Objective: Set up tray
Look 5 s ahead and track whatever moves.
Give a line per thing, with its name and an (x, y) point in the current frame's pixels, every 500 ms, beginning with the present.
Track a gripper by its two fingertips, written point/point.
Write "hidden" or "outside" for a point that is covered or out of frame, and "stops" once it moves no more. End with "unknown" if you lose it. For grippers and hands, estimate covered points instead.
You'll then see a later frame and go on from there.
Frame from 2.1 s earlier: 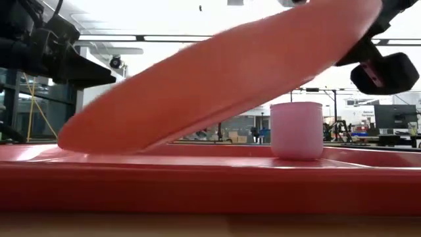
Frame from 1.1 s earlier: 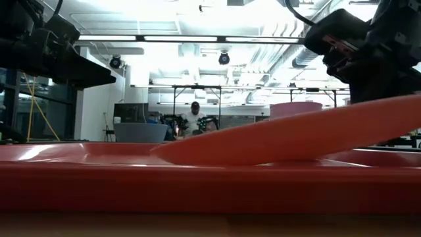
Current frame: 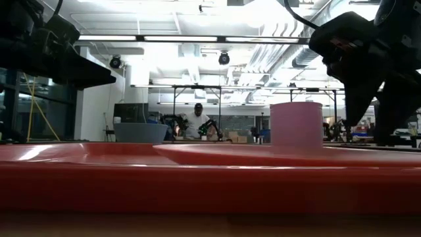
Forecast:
robot's left gripper: (116, 81)/(110, 74) (116, 81)/(110, 74) (117, 79)/(111, 71) (119, 48)/(120, 42) (101, 18)/(106, 19) (65, 10)/(78, 11) outside (67, 16)/(74, 15) (67, 21)/(73, 14) (81, 37)/(85, 26) outside
robot's right gripper: (353, 128)/(376, 139) (324, 65)/(336, 80) (308, 1)/(308, 2) outside (343, 3)/(343, 3) (355, 22)/(355, 22) (355, 22)/(355, 22) (355, 22)/(355, 22) (355, 22)/(355, 22) (355, 21)/(355, 21) (353, 13)/(353, 13)

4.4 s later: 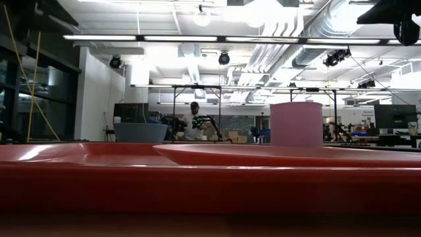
grey bowl: (141, 134) (141, 134) (141, 134) (141, 134) (141, 134) (141, 134) (141, 134) (141, 134) (141, 134) (145, 126) (163, 91)
robot's left gripper: (77, 37)/(82, 27) outside outside outside (125, 66)/(129, 66) (133, 95)/(139, 91) (128, 113)/(132, 111) (138, 119)/(143, 118) (135, 132)/(139, 131) (137, 132)/(137, 132) (157, 103)/(157, 103)
robot's right gripper: (355, 21)/(355, 21) (354, 17)/(354, 17) (349, 12)/(349, 12) stops

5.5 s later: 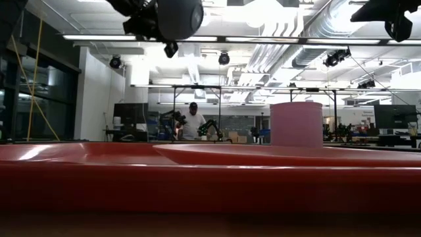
grey bowl: (180, 16) (195, 15) (213, 26) (231, 50) (270, 51) (314, 41) (337, 65) (332, 77) (341, 95) (349, 113) (344, 115)
robot's left gripper: (188, 32)/(188, 31) (203, 39)/(203, 38) (212, 39)/(212, 39) (214, 67)/(215, 66) (241, 83)/(242, 82) (264, 79)/(266, 78) (260, 106)/(261, 105) (271, 105)/(275, 102) (282, 100)/(286, 96) (273, 107)/(283, 98) (259, 98)/(267, 89)

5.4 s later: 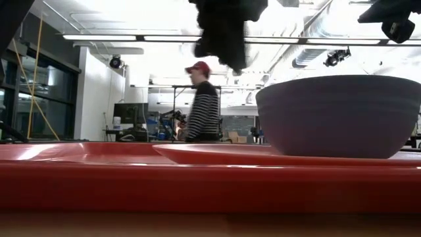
light blue cloth napkin: hidden hidden hidden hidden hidden hidden hidden hidden hidden (170, 138) (168, 125)
robot's left gripper: (234, 75)/(241, 67) (183, 73)/(188, 71) (162, 102)/(170, 98) (154, 132)/(167, 131) (159, 142)/(173, 142) (160, 146)/(174, 146) (160, 155)/(175, 154) (166, 155)/(172, 155) (168, 152)/(168, 152) (168, 129)/(169, 129) (152, 100)/(153, 99)

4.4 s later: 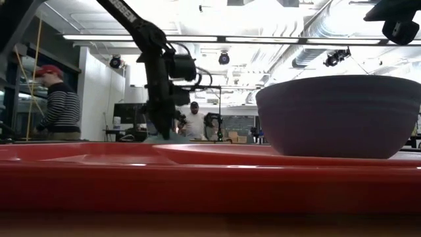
light blue cloth napkin: (170, 140) (171, 127) (158, 117) (145, 106) (132, 95) (125, 110) (119, 135) (114, 142) (109, 145) (104, 148) (102, 149)
robot's left gripper: (167, 136)/(167, 136) (157, 104)/(158, 103) (138, 82)/(139, 82) (120, 60)/(121, 59) (120, 45)/(121, 45) (119, 71)/(120, 71) (113, 106)/(114, 106) (98, 125)/(104, 126) (44, 120)/(64, 121) (54, 73)/(72, 74) (92, 85)/(93, 85)

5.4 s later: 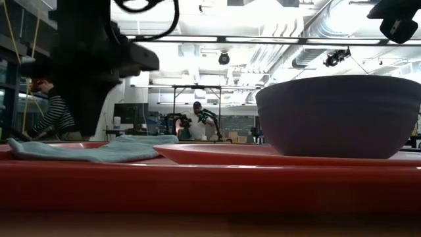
red plate: (299, 157) (299, 157) (302, 159) (305, 161) (307, 161) (307, 161) (307, 161) (307, 161) (321, 165) (342, 171) (342, 171)
grey bowl: (341, 117) (341, 117) (342, 116) (344, 115) (345, 115) (345, 115) (345, 115) (345, 115) (358, 115) (376, 115) (376, 115)
light blue cloth napkin: (102, 149) (102, 149) (89, 153) (76, 156) (69, 158) (67, 159) (66, 159) (66, 159) (63, 164) (59, 170) (59, 170)
red tray: (214, 170) (214, 170) (212, 176) (211, 182) (210, 184) (210, 184) (210, 184) (210, 184) (213, 189) (216, 195) (216, 195)
robot's left gripper: (91, 137)/(91, 137) (75, 155)/(75, 155) (39, 171)/(39, 171) (45, 123)/(45, 123) outside outside (30, 101)/(30, 101) (19, 140)/(19, 140) outside outside (68, 142)/(68, 142)

